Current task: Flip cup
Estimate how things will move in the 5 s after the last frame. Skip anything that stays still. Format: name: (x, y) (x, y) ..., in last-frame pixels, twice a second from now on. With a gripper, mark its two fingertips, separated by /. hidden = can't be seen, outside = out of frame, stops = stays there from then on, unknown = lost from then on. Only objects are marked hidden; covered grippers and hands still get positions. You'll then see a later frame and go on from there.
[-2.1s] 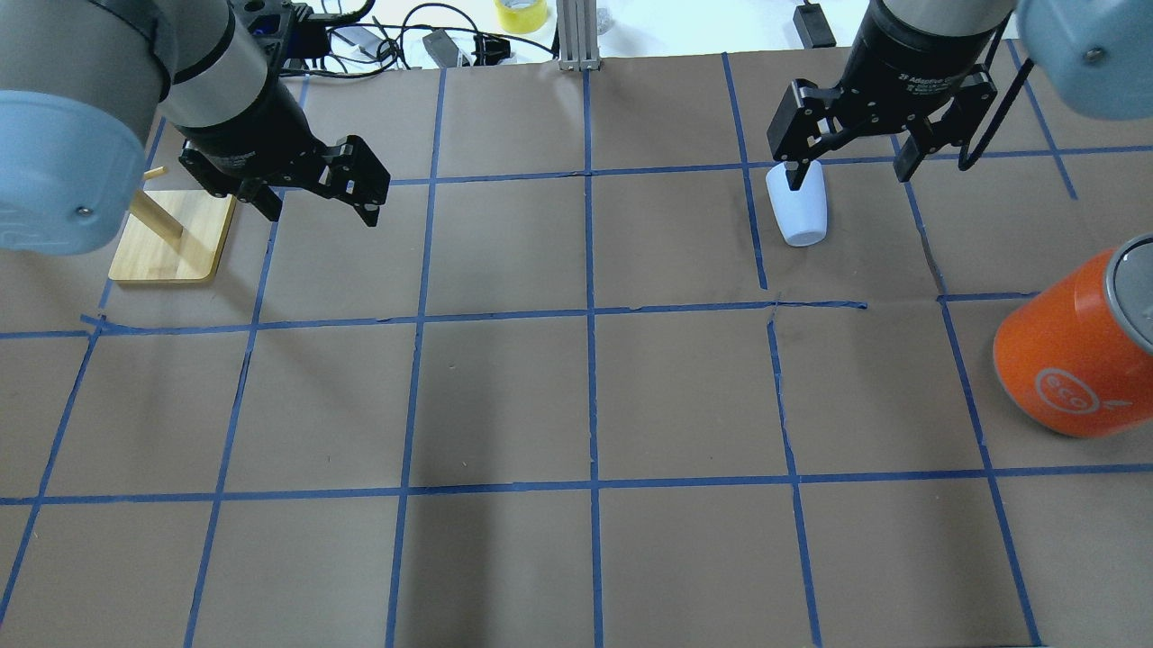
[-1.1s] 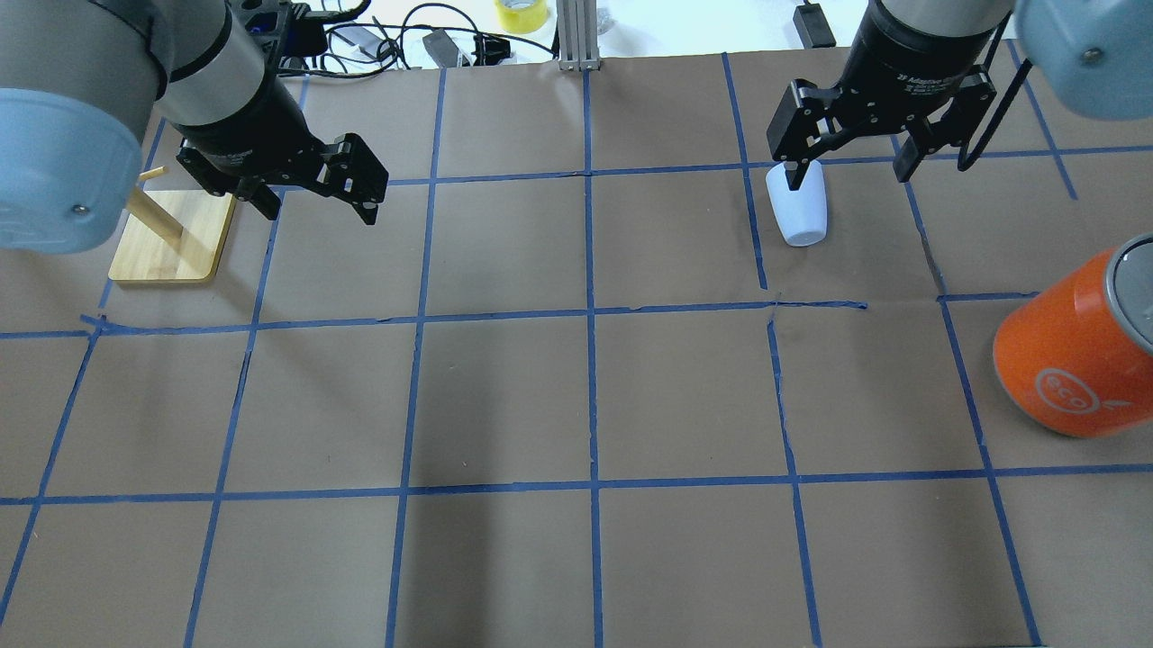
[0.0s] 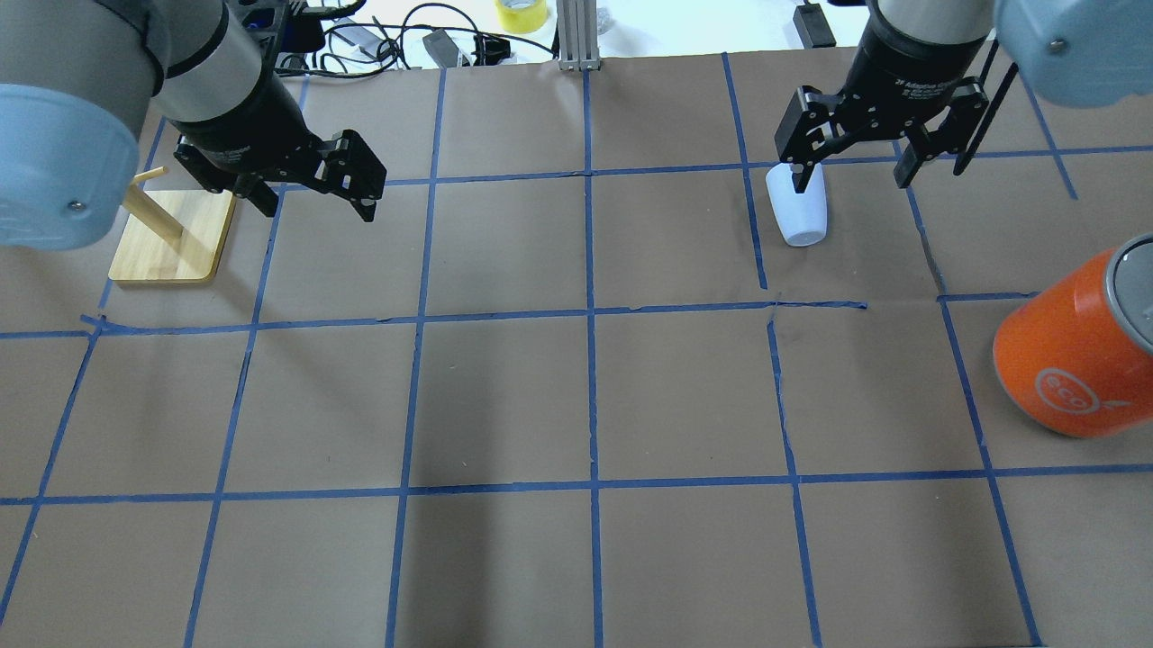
pale blue cup: (798, 203) (798, 203) (798, 203) (798, 203) (798, 203) (798, 203) (792, 196) (755, 174) (662, 198) (569, 222) (537, 244)
robot's right gripper: (801, 184)/(895, 180) (785, 173)/(865, 166) (786, 161)/(856, 153) (781, 177)/(844, 171) (775, 193)/(836, 187) (771, 207)/(830, 201) (774, 202)/(823, 197) (727, 176)/(774, 161) (588, 208)/(617, 168) (541, 249)/(540, 200) (539, 271)/(526, 226)

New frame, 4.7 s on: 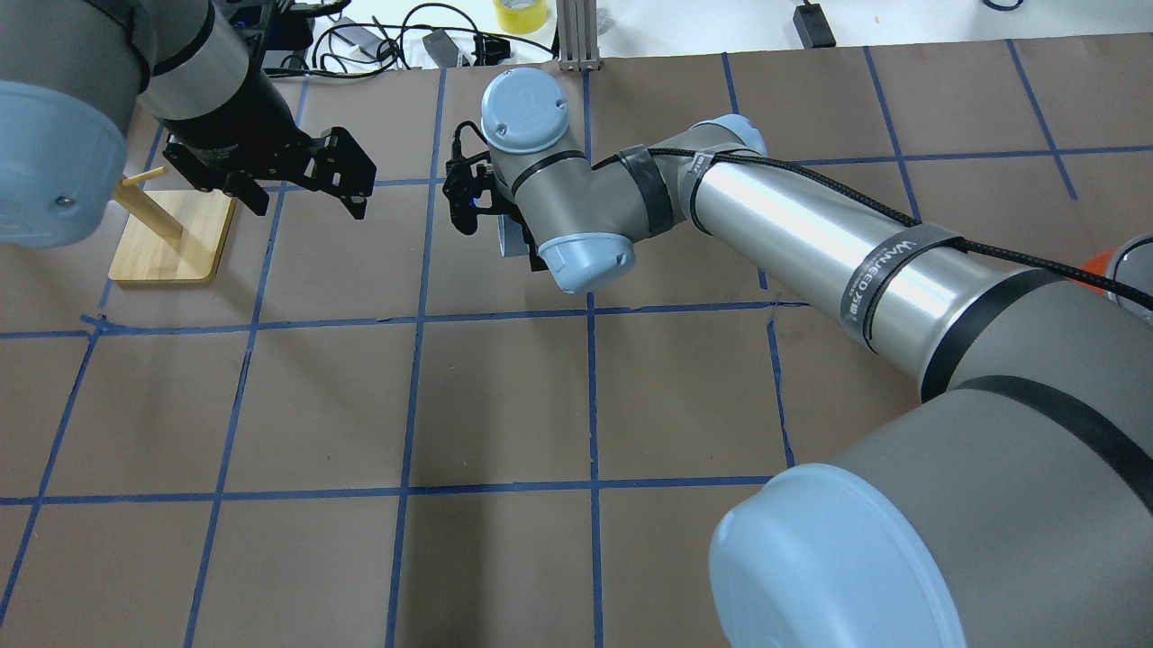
pale blue cup: (539, 230) (536, 250) (533, 268) (533, 268) (533, 268) (533, 268) (533, 268) (533, 268) (533, 267) (533, 261) (486, 187)
robot's left gripper: (271, 209)/(359, 211) (269, 209)/(357, 211) (268, 208)/(357, 210) (266, 193)/(355, 195) (280, 159)/(363, 156) (353, 178)/(412, 156) (433, 238)/(475, 211) (486, 265)/(514, 231) (520, 261)/(533, 237) (527, 237)/(528, 235) (491, 168)/(493, 165)
robot's right gripper: (541, 257)/(534, 209) (538, 277)/(525, 233) (541, 288)/(530, 244) (541, 291)/(531, 239) (542, 248)/(552, 186) (611, 184)/(670, 139) (736, 142)/(810, 115) (788, 136)/(865, 114) (793, 136)/(871, 114) (799, 130)/(878, 108) (806, 118)/(889, 94)

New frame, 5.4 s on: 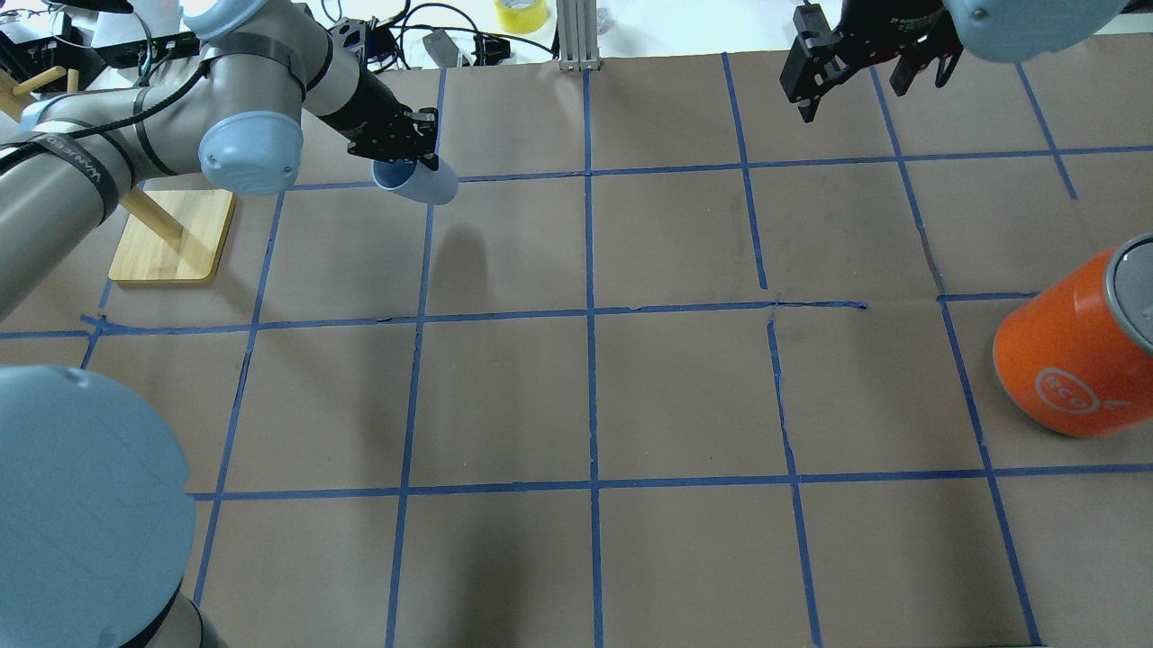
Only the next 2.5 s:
pale blue cup: (416, 176) (342, 189) (339, 204) stops
robot's left gripper: (432, 166)/(435, 165) (358, 190)/(361, 191) (357, 210)/(361, 211) (336, 201)/(369, 215) (304, 153)/(367, 179) (271, 161)/(353, 182)
robot's right gripper: (809, 113)/(893, 89) (815, 115)/(904, 91) (817, 126)/(914, 114) (809, 127)/(907, 119) (808, 140)/(904, 132) (809, 149)/(907, 142)

